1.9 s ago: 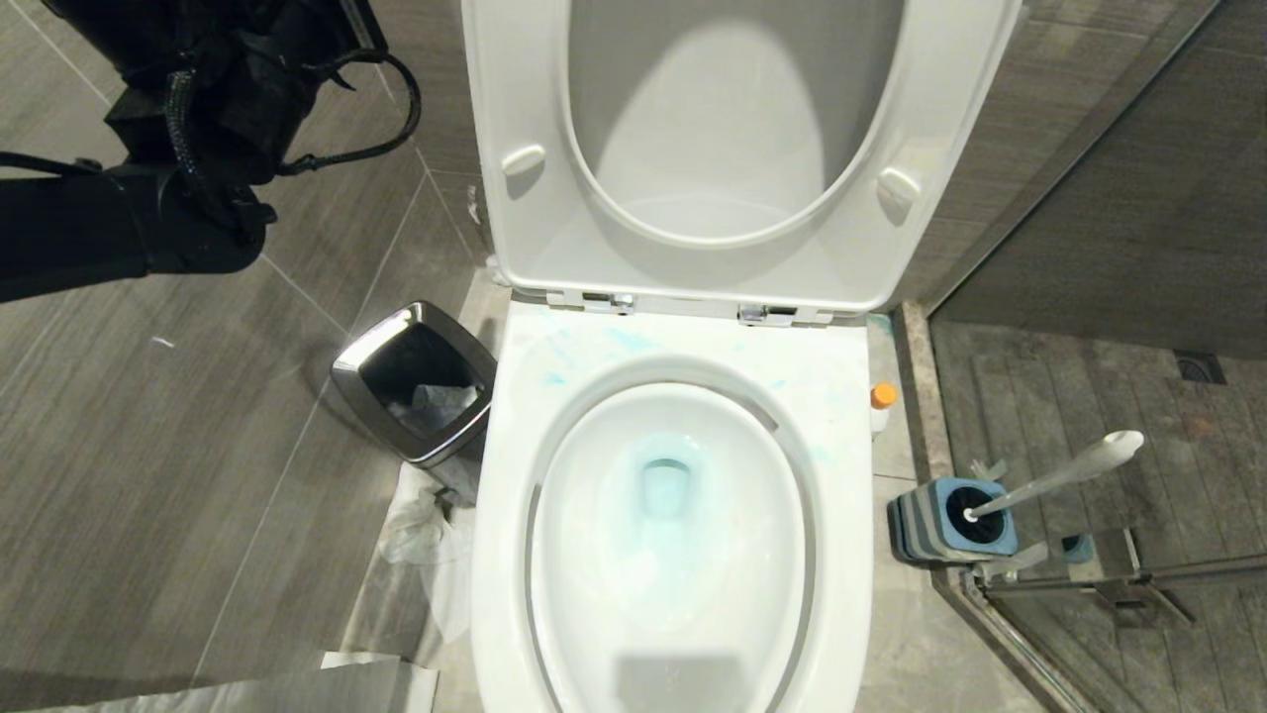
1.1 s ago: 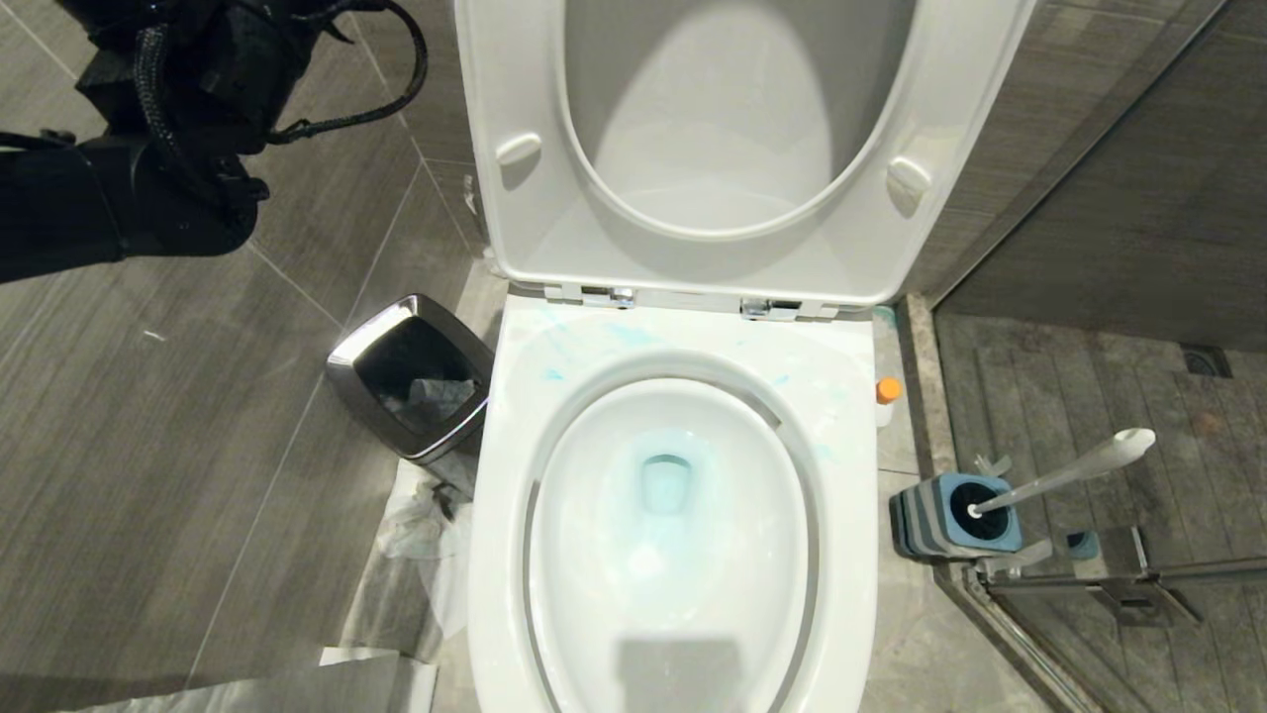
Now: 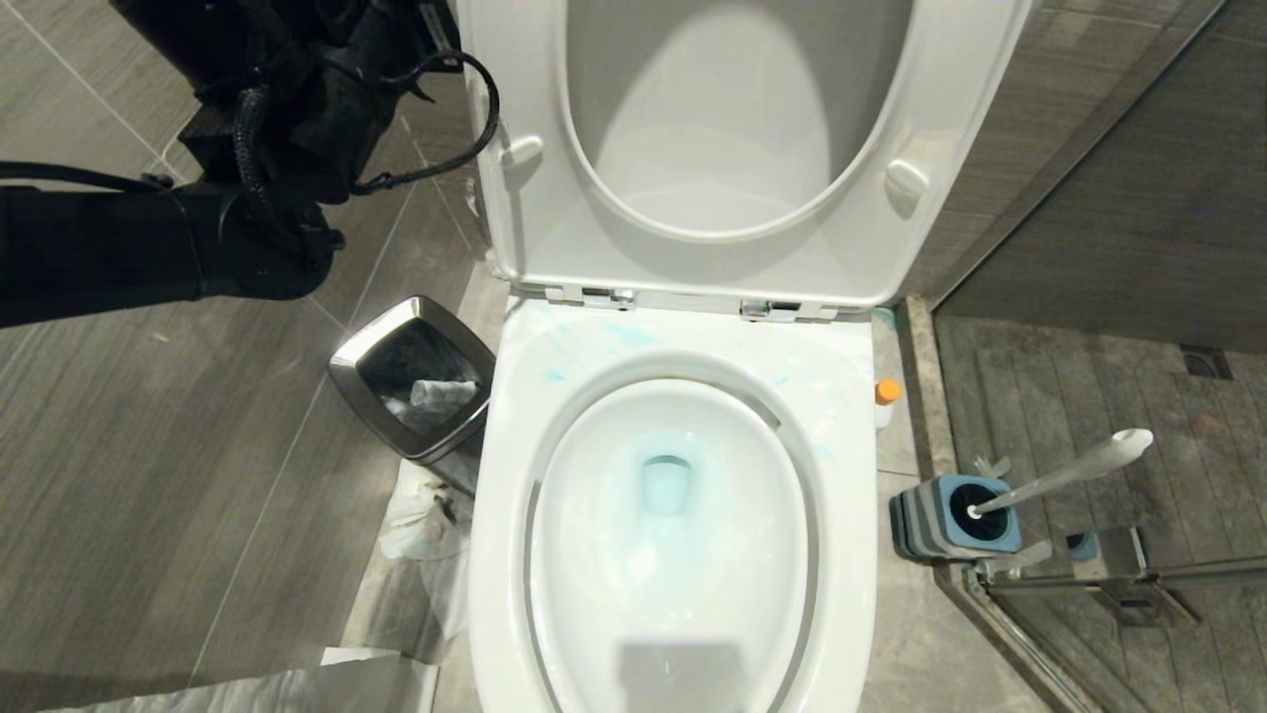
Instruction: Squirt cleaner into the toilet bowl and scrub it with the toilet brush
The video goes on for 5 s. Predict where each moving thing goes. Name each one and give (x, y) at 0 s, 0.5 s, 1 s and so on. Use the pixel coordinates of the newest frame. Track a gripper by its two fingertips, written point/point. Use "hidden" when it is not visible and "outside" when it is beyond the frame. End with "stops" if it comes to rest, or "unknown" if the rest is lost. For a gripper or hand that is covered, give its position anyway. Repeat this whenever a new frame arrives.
robot's left gripper: outside (466, 49)/(469, 49) (463, 41)/(466, 41) (442, 5)/(445, 5) outside outside outside outside outside outside outside

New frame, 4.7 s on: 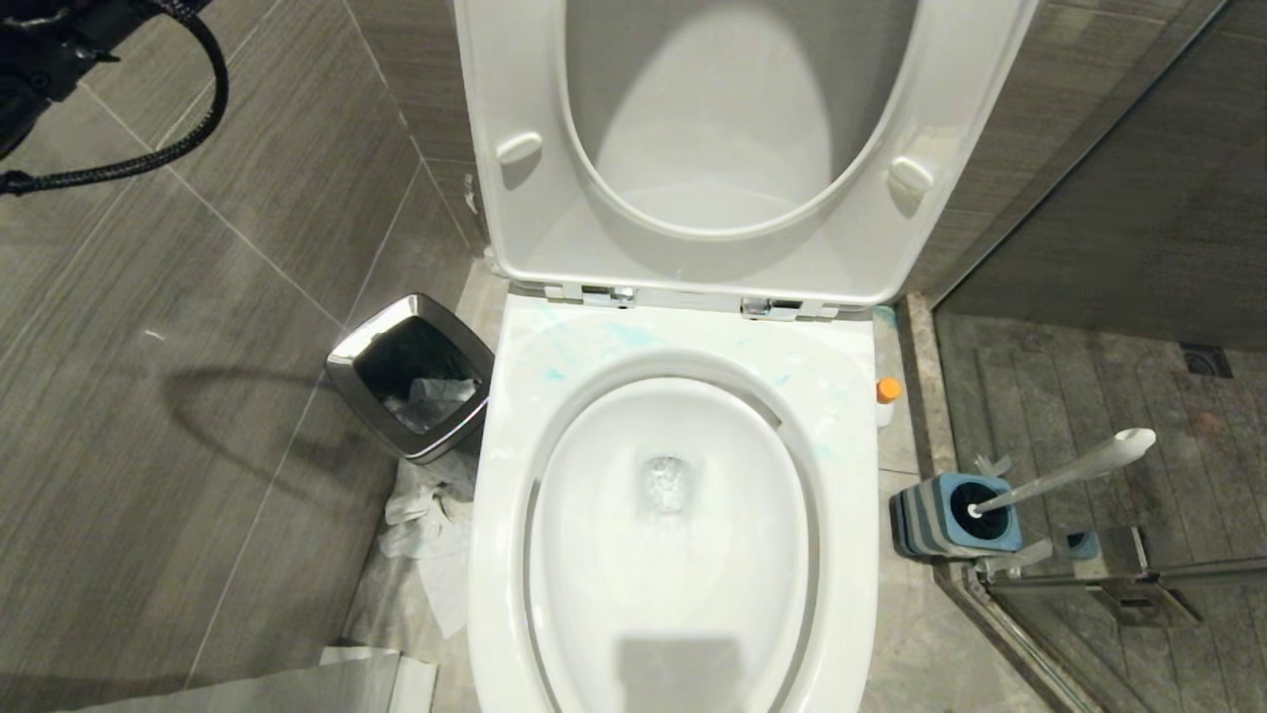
white toilet lid: (731, 103) (731, 103) (731, 103) (733, 103) (734, 103) (734, 101) (761, 78) (784, 70) (792, 109) (788, 148) (736, 234)
white toilet seat ring: (726, 119) (726, 119) (727, 119) (729, 119) (730, 119) (731, 121) (767, 151) (797, 234) (797, 459) (759, 472) (720, 445)
robot's left gripper: outside outside (392, 7)/(394, 7) (478, 43)/(480, 43) (482, 49)/(484, 50) (509, 70)/(511, 70) (481, 144)/(483, 144) (334, 14)/(335, 14) (192, 22)/(192, 21) (57, 29)/(56, 27) outside

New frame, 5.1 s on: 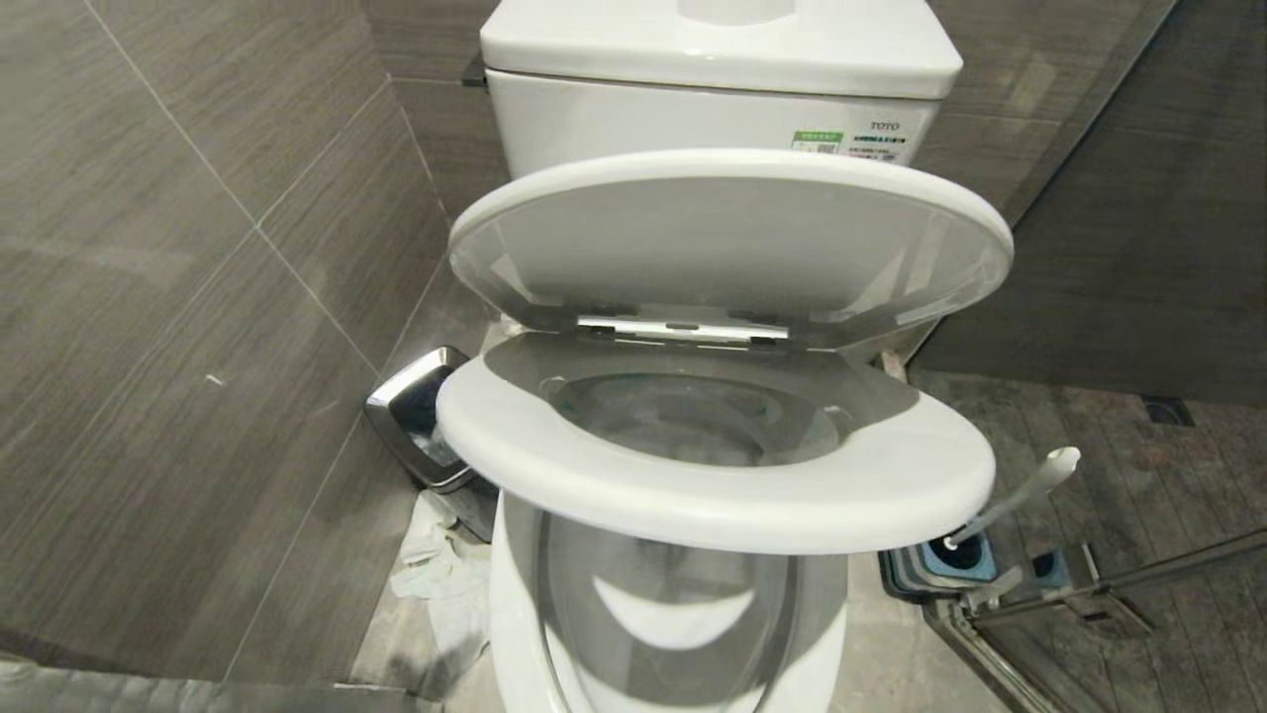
white toilet lid: (729, 246) (719, 275) (710, 305) (710, 357) (712, 412) (710, 479) (697, 513) (684, 541) stops
white toilet seat ring: (715, 442) (707, 456) (700, 469) (698, 487) (697, 505) (695, 522) hidden hidden hidden hidden hidden
chrome flush lever: (473, 71) (481, 94) (490, 116) stops
robot's left gripper: outside (2, 107)/outside outside (346, 145)/(349, 146) (535, 262)/(537, 264) (549, 428)/(551, 430) (583, 480)/(586, 482) (585, 535)/(587, 537) (584, 575)/(586, 577) (586, 595)/(588, 596) (586, 595)/(588, 596)

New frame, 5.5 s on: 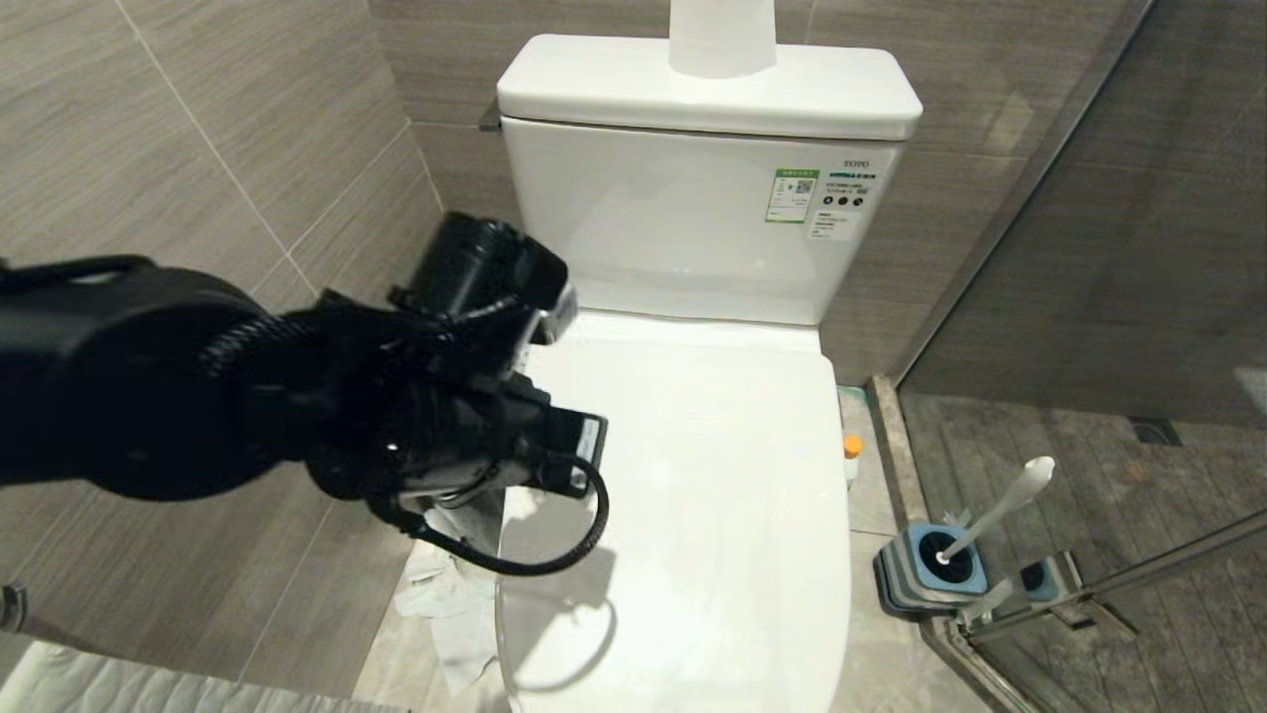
robot's left gripper: (572, 442)/(575, 443) (331, 288)/(334, 287) outside outside outside outside outside outside outside outside outside

